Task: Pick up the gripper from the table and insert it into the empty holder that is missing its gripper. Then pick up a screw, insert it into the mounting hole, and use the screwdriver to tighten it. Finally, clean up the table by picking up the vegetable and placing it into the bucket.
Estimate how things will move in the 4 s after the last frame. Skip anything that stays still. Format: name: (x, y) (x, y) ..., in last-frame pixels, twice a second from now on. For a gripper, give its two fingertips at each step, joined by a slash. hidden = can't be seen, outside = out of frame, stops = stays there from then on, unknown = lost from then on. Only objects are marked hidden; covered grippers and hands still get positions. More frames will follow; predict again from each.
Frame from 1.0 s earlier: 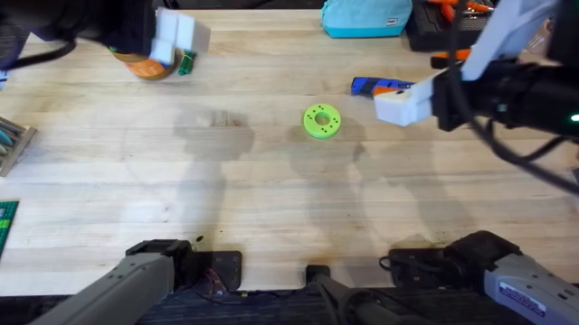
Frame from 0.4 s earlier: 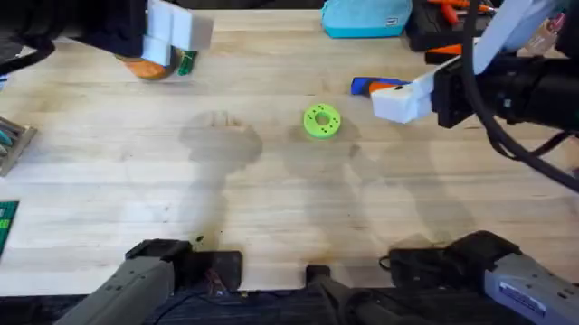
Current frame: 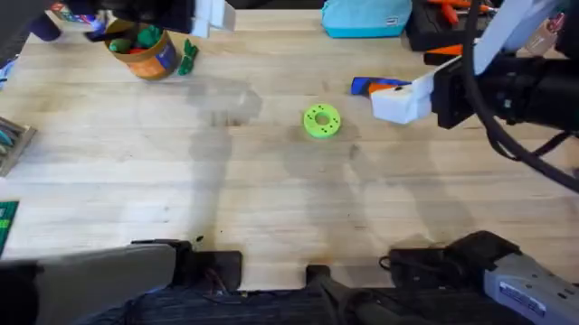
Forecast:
green toy vegetable: (187, 58) (187, 58) (187, 58) (187, 58) (188, 58) (192, 59) (149, 25) (106, 15) (110, 30)
orange-brown bucket: (142, 48) (141, 48) (129, 45) (125, 43) stops
left gripper: (226, 14)/(163, 4) (232, 43)/(166, 32) (206, 40)/(139, 40) (212, 51)/(152, 49) (214, 60)/(172, 58) (202, 61)/(183, 60) (157, 25)/(141, 23) (114, 12)/(98, 11) (91, 9)/(49, 11)
right gripper: (369, 88)/(425, 53) (365, 94)/(418, 62) (359, 97)/(411, 69) stops

